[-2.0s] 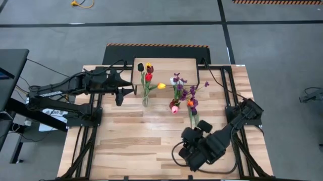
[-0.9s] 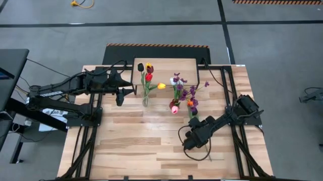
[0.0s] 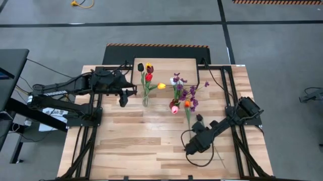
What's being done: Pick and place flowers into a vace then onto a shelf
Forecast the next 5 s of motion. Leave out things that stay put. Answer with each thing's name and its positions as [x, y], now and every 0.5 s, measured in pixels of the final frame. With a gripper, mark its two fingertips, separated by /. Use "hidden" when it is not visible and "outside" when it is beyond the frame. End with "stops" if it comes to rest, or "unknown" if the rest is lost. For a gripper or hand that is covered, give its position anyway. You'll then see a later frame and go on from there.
black tulip: [208, 139] [198, 146] [165, 144] [152, 135] [141, 124] [140, 115] [140, 114] [140, 114] [139, 112] [136, 101] [133, 88]
robot's left gripper: [135, 86]/[137, 91] [135, 86]/[137, 91] [140, 97]/[139, 103] [140, 105]/[137, 112] [139, 108]/[135, 115] [138, 108]/[134, 115] [138, 108]/[134, 114] [137, 109]/[136, 111] [137, 109]/[137, 110] [134, 94]/[134, 95] [128, 81]/[128, 81]
robot's right gripper: [207, 133]/[207, 132] [195, 143]/[195, 143] [161, 143]/[161, 143] [140, 141]/[140, 141] [135, 121]/[135, 121] [139, 113]/[139, 113] [139, 112]/[139, 112] [139, 113]/[139, 113] [139, 115]/[140, 113] [140, 126]/[144, 115] [142, 131]/[145, 121]

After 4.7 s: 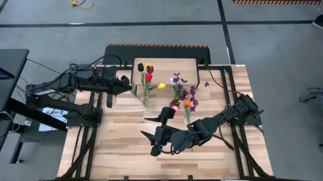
black tulip: [135, 94] [132, 85] [132, 81] [135, 83] [139, 87] [144, 90] stops
robot's left gripper: [132, 88]/[132, 88] [127, 78]/[127, 78] [129, 75]/[129, 75] [131, 75]/[131, 75] [136, 77]/[136, 78] [134, 79]/[134, 79] [125, 81]/[125, 82] [124, 86]/[124, 87] stops
robot's right gripper: [141, 130]/[145, 118] [143, 131]/[146, 121] [143, 131]/[146, 121] [143, 131]/[146, 121] [144, 131]/[146, 121] [144, 132]/[147, 121] [173, 133]/[177, 126] [187, 126]/[193, 122] [185, 124]/[192, 121] [186, 123]/[191, 121] [189, 126]/[190, 125]

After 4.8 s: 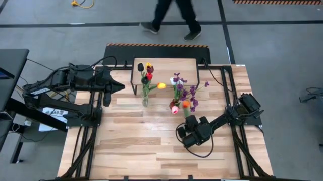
orange tulip: [188, 124] [185, 131] [181, 138] [176, 143] [164, 140] [152, 137] [143, 133] [144, 126] [144, 123] stops
robot's left gripper: [125, 86]/[125, 87] [125, 86]/[125, 87] [125, 86]/[125, 87] [125, 86]/[125, 87] [127, 88]/[127, 89] [126, 113]/[126, 113] [126, 122]/[125, 122] [132, 115]/[130, 119] [138, 115]/[134, 122] [140, 116]/[136, 124] [139, 119]/[139, 119]
robot's right gripper: [188, 124]/[190, 124] [190, 129]/[190, 129] [192, 136]/[192, 135] [174, 143]/[174, 143] [150, 137]/[150, 137] [146, 141]/[146, 141] [144, 133]/[144, 133] [146, 125]/[146, 125] [146, 124]/[146, 124] stops

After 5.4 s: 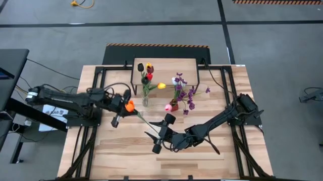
orange tulip: [143, 119] [133, 100] [129, 86] [131, 84] [131, 82] [131, 82] [137, 87] [142, 93] [145, 97] stops
robot's left gripper: [139, 113]/[139, 113] [126, 92]/[126, 93] [125, 79]/[125, 80] [130, 76]/[130, 76] [125, 73]/[125, 73] [127, 75]/[127, 75] [130, 75]/[131, 78] [126, 78]/[128, 83] [117, 80]/[118, 85] [123, 93]/[123, 98] [126, 105]/[124, 111]
robot's right gripper: [145, 131]/[149, 123] [147, 136]/[152, 125] [147, 138]/[151, 127] [148, 138]/[152, 127] [148, 138]/[152, 127] [148, 138]/[152, 127] [148, 138]/[152, 127] [149, 138]/[153, 127] [159, 141]/[164, 132] [178, 134]/[185, 127] [183, 127]/[189, 121]

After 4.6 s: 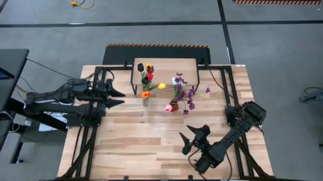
robot's left gripper: [126, 96]/[125, 101] [124, 107]/[122, 113] [121, 110]/[118, 115] [122, 110]/[119, 116] stops
robot's right gripper: [180, 132]/[187, 126] [183, 126]/[189, 120] [178, 119]/[185, 114] [182, 121]/[189, 115] [190, 133]/[195, 125] [174, 129]/[180, 122] [170, 149]/[170, 139] [187, 145]/[185, 134] [173, 134]/[174, 125] [173, 125]/[176, 117] [172, 115]/[178, 108]

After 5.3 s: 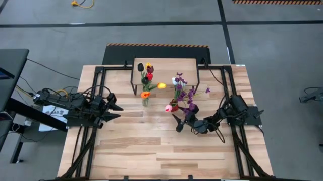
robot's right gripper: [173, 114]/[178, 107] [174, 110]/[180, 104] [171, 107]/[178, 101] [171, 104]/[177, 98] [171, 103]/[178, 97] [171, 101]/[178, 96] [173, 100]/[176, 97] [172, 100]/[177, 97] [172, 101]/[176, 99] [172, 105]/[175, 102] [173, 104]/[177, 100]

